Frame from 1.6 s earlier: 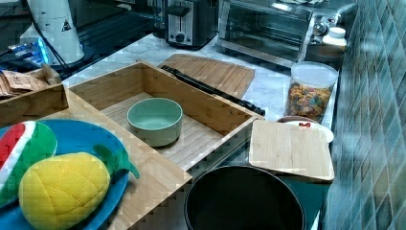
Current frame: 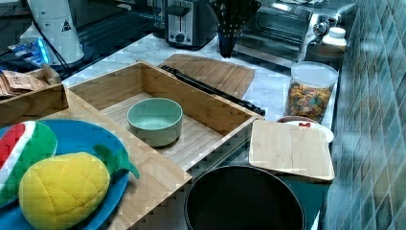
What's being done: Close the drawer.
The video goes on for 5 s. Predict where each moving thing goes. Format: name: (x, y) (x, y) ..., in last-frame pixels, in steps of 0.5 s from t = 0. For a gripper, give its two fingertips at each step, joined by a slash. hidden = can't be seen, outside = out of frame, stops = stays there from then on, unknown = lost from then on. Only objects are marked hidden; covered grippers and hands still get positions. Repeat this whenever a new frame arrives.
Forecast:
wooden drawer with black handle: (164, 119) (164, 119) (164, 119) (164, 119) (164, 119) (162, 120) (154, 124) (134, 134) (102, 151) (76, 165) (76, 165)
green bowl: (155, 122) (155, 122) (155, 122) (155, 122) (155, 122) (153, 123) (144, 127) (123, 138) hidden hidden hidden
robot gripper: (224, 57)/(228, 57) (229, 67)/(233, 68) (233, 78)/(237, 79) (222, 85)/(225, 87) (216, 90)/(220, 91) (214, 94)/(217, 95) (206, 96)/(210, 98) (190, 105)/(194, 107) (165, 120)/(169, 122) (144, 133)/(148, 135) (145, 135)/(150, 137)

